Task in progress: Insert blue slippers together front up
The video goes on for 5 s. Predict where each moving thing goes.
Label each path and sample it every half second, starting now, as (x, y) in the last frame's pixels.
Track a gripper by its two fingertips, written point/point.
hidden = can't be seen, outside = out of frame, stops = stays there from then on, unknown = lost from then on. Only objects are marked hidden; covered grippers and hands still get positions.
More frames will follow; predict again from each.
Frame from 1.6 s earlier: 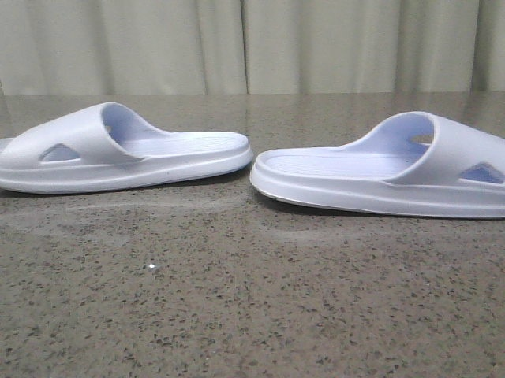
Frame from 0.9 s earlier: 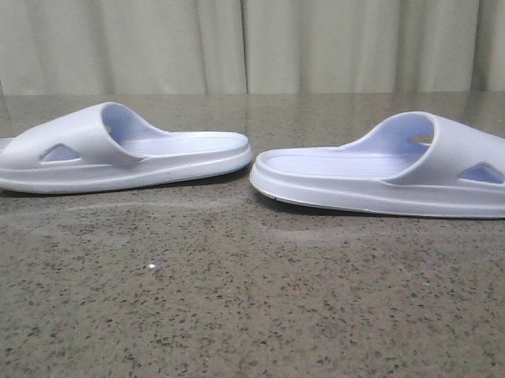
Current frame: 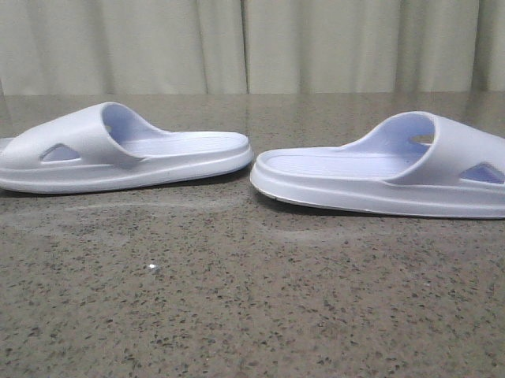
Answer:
light blue slipper: (117, 153) (117, 153) (117, 153) (117, 153) (117, 153) (117, 153) (117, 153) (117, 153) (117, 153) (119, 152) (116, 139)
left gripper: outside outside outside outside outside outside outside outside (1, 44)/(12, 133) (5, 49)/(19, 141) outside

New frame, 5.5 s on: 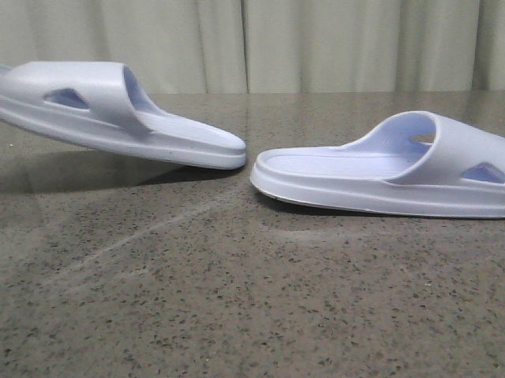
light blue slipper: (109, 118) (118, 9) (126, 11) (130, 14) (131, 13) (133, 14) (137, 13) (139, 12) (158, 9) hidden hidden
light blue slipper: (393, 171) (393, 171) (393, 171) (393, 171) (393, 171) (389, 170) (389, 163) (422, 46) hidden hidden hidden

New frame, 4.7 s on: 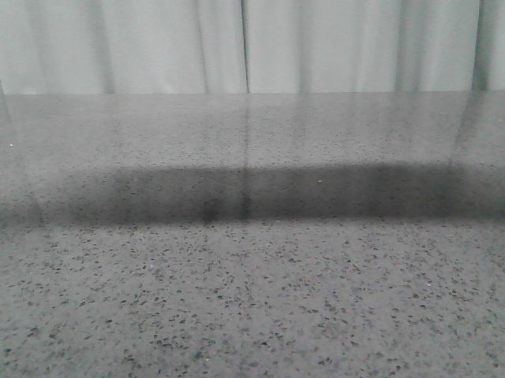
light blue slipper: hidden hidden hidden hidden (305, 6) (331, 3) (307, 8) (235, 30) (180, 89) (189, 118) (198, 146)
light blue slipper: hidden hidden hidden hidden hidden hidden hidden hidden (332, 71) (329, 89) (326, 107)
left gripper: outside outside outside outside outside outside outside outside (73, 17)/(52, 45) (74, 50)/(42, 86) (75, 83)/(32, 127)

